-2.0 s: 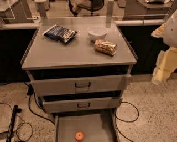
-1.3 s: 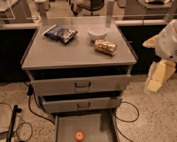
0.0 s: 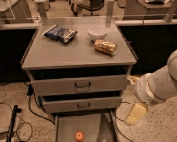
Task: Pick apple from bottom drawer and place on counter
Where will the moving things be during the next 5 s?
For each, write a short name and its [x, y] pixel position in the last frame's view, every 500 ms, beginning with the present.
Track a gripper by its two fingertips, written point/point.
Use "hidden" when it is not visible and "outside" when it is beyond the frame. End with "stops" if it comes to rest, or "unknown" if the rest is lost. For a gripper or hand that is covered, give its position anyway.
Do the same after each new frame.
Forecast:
robot gripper: [127, 78]/[127, 124] [122, 86]/[121, 130] [118, 95]/[116, 137] [114, 103]/[110, 141] [109, 107]/[106, 141] [109, 108]/[105, 141] [108, 108]/[103, 141] [104, 108]/[101, 139] [102, 110]/[99, 139] [100, 112]/[98, 141] [99, 115]/[96, 141]

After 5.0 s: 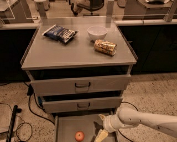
robot gripper: [99, 115]/[96, 141] [95, 118]/[93, 141] [92, 121]/[89, 141] [89, 122]/[86, 141] [89, 123]/[86, 141] [86, 124]/[83, 141] [84, 126]/[81, 141] [82, 127]/[80, 141] [81, 129]/[79, 141] [80, 131]/[78, 141] [79, 132]/[77, 141]

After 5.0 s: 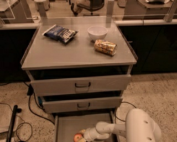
red apple: [78, 138] [80, 137] [82, 134] [86, 129] [89, 125] [89, 123] [90, 122] [94, 117] [101, 111] [102, 110] [102, 105]
robot gripper: [79, 132]/[77, 141] [80, 131]/[77, 141] [83, 127]/[80, 139] [86, 123]/[83, 134] [90, 118]/[86, 130] [90, 116]/[86, 128] [90, 115]/[87, 128] [94, 110]/[91, 123] [101, 103]/[98, 117] [101, 102]/[98, 116] [101, 97]/[98, 112]

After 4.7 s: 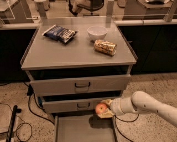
red apple: [102, 109] [102, 103] [102, 97] [101, 91] [98, 86] [94, 81] [86, 70] [79, 61] [74, 58] [67, 53] [60, 48]
robot gripper: [101, 102]/[98, 115] [102, 95]/[98, 110] [102, 88]/[97, 104] [101, 82]/[96, 99] [98, 77]/[93, 94] [94, 71]/[89, 90] [85, 60]/[81, 79] [77, 50]/[74, 70] [72, 47]/[69, 67] [65, 43]/[62, 62] [60, 39]/[55, 56]

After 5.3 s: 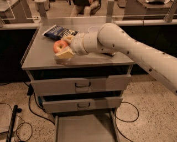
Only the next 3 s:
red apple: [61, 47] [64, 47] [65, 46] [66, 46] [67, 46] [68, 45] [72, 44]
robot gripper: [61, 39]/[55, 55] [65, 38]/[58, 53] [67, 38]/[59, 53] [68, 38]/[60, 52] [68, 38]/[61, 52] [70, 36]/[60, 54] [76, 31]/[60, 61]

